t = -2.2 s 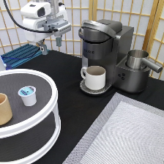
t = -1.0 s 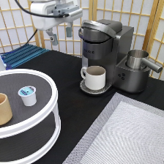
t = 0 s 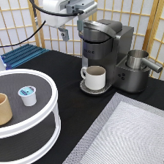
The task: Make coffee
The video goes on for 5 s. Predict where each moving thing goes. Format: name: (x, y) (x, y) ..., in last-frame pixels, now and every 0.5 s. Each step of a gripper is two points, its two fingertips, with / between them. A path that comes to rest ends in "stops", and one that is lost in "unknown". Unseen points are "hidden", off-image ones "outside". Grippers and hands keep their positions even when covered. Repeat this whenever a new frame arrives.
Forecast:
coffee machine lid with silver handle: (98, 31) (98, 30) (99, 26) (100, 21) (101, 19) (102, 17) stops

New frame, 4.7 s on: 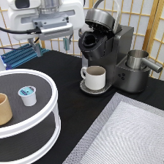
white coffee pod with teal top: (28, 96) (28, 96) (28, 96) (28, 96) (28, 96) (28, 96) (28, 96) (28, 96) (27, 96) (27, 96) (24, 95)
gripper: outside outside outside outside outside/(9, 2) outside/(13, 4) (16, 4)/(15, 9) (17, 7)/(16, 13) (19, 13)/(18, 18) (19, 13)/(18, 19) (19, 15)/(18, 16)

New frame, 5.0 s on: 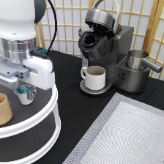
white coffee pod with teal top: (24, 95) (37, 74) (52, 55) (70, 40) (82, 27) (84, 29) (87, 31) (88, 34) (89, 37) (90, 40) (91, 40)
gripper: (19, 15)/(18, 16) (18, 3)/(18, 3) outside outside outside outside outside outside outside (99, 0)/(99, 0) (102, 2)/(102, 2)

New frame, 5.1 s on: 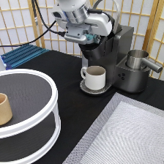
white coffee pod with teal top: (91, 40) (90, 40) (90, 40) (90, 40) (90, 40) (90, 40) (92, 39) (94, 39) stops
coffee machine lid with silver handle: (102, 17) (102, 17) (102, 18) (102, 18) (102, 18) (102, 18) (101, 19) (100, 22) stops
gripper: (102, 2)/(102, 2) (98, 0)/(99, 5) outside outside outside outside outside outside outside outside outside

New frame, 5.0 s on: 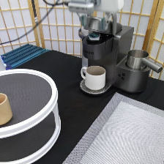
coffee machine lid with silver handle: (100, 22) (100, 22) (100, 22) (100, 22) (99, 25) (99, 27) (98, 28) (98, 28) (98, 27) (98, 27) (98, 29)

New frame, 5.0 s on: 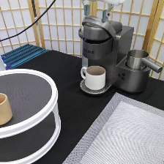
coffee machine lid with silver handle: (98, 29) (98, 33) (98, 32) (98, 34) (98, 34) (98, 33) (99, 30) (99, 28) (99, 28) (99, 29) (98, 33)
gripper: outside outside outside/(99, 0) (95, 4)/(93, 11) (92, 5)/(91, 11) (92, 5)/(91, 11) outside outside outside outside outside

